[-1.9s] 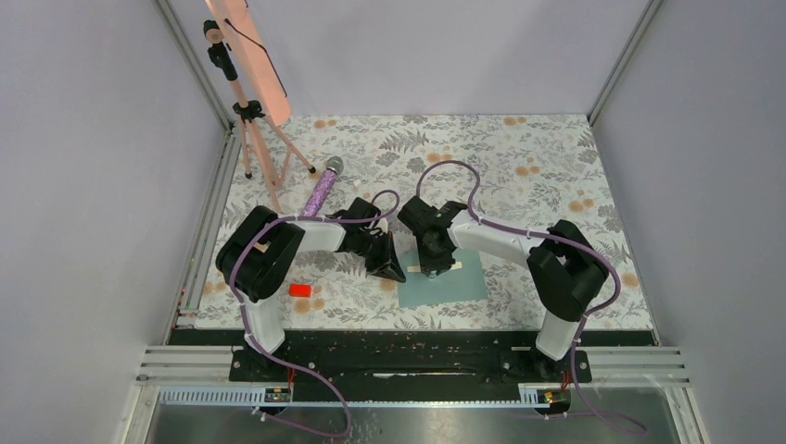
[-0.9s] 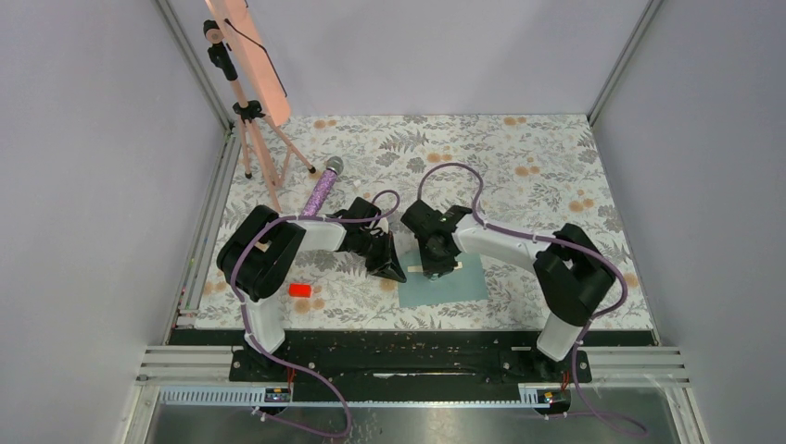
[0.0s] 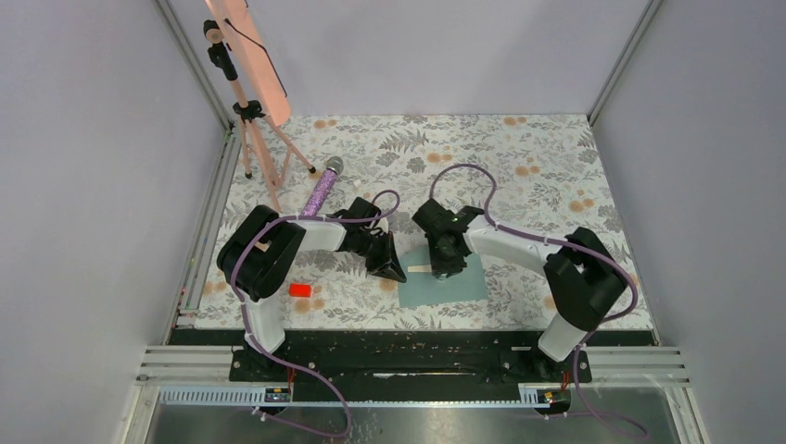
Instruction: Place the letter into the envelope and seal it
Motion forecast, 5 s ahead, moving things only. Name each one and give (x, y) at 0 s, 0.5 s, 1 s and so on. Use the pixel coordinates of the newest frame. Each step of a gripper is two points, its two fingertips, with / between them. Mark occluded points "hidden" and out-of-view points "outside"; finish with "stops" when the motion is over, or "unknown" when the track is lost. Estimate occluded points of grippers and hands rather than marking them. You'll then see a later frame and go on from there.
robot's left gripper: (405, 280)/(405, 280) (405, 281)/(406, 280) (405, 280)/(406, 280) (405, 281)/(406, 280) (405, 281)/(406, 280) (405, 281)/(406, 280) (405, 281)/(406, 280) (405, 281)/(406, 280) (405, 265)/(406, 265) (420, 229)/(427, 228) (401, 260)/(407, 260)
robot's right gripper: (440, 276)/(447, 275) (427, 276)/(434, 275) (442, 276)/(450, 275) (437, 277)/(445, 276) (439, 278)/(446, 277) (440, 278)/(447, 277) (448, 277)/(455, 276) (449, 247)/(456, 248) (469, 243)/(475, 246) (472, 235)/(477, 238) (464, 227)/(469, 229)

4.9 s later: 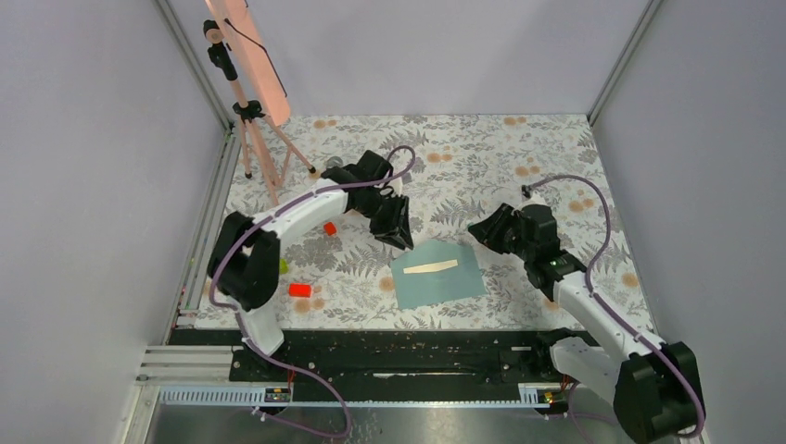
robot's left gripper: (406, 248)/(413, 247) (371, 304)/(377, 304) (354, 302)/(360, 301) (352, 299)/(357, 297) (352, 296)/(357, 294) (363, 275)/(368, 274) (401, 228)/(406, 227) (417, 237)/(421, 236) (431, 253)/(435, 252) (428, 276)/(432, 275) (429, 280)/(431, 280)
robot's right gripper: (470, 228)/(475, 230) (437, 200)/(444, 201) (404, 189)/(411, 189) (392, 199)/(399, 200) (370, 209)/(392, 214) (402, 209)/(417, 213) (475, 269)/(475, 269) (467, 285)/(467, 285) (461, 280)/(461, 280) (461, 279)/(461, 279) (453, 279)/(453, 279)

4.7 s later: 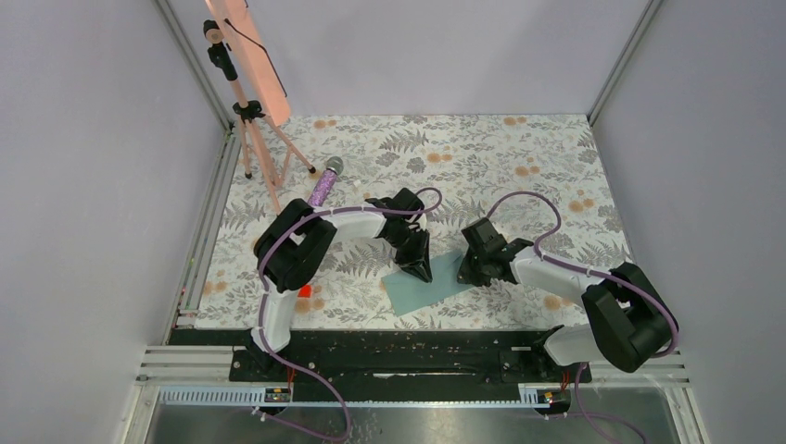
robot's left gripper: (428, 280)/(431, 279) (429, 280)/(431, 280) (426, 280)/(429, 279) (415, 282)/(417, 282) stops
robot's right gripper: (460, 279)/(460, 279) (442, 273)/(442, 273) (432, 272)/(432, 272) (432, 272)/(432, 272) (421, 277)/(421, 277) (431, 277)/(431, 277) (426, 281)/(426, 281) (437, 279)/(437, 279) (427, 278)/(427, 278) (425, 279)/(425, 279) (436, 274)/(436, 274)

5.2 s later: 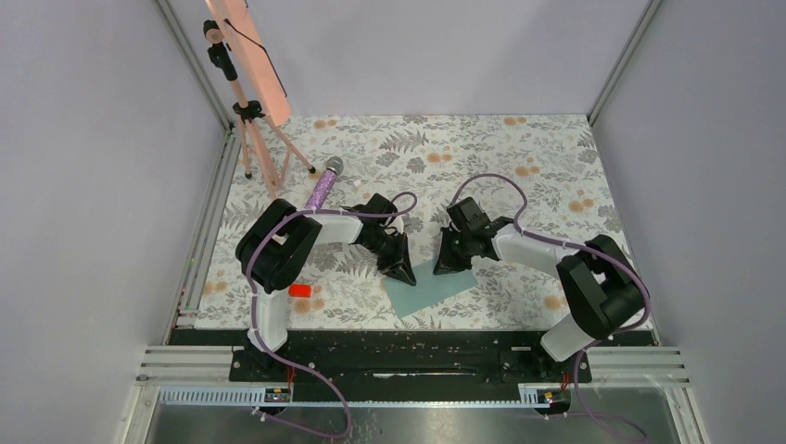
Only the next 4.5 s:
robot's left gripper: (415, 284)/(416, 283) (415, 283)/(416, 283) (415, 284)/(416, 283) (415, 283)/(416, 283) (415, 283)/(416, 283) (415, 283)/(415, 283) (415, 283)/(415, 283) (409, 281)/(410, 281) (410, 275)/(413, 276) (419, 223)/(430, 227)
robot's right gripper: (435, 272)/(435, 272) (432, 277)/(432, 277) (429, 282)/(429, 282) (424, 271)/(424, 271) (427, 275)/(427, 275) (427, 278)/(427, 278) (429, 272)/(429, 272) (431, 261)/(432, 261) (453, 229)/(478, 233) (491, 208)/(530, 213)

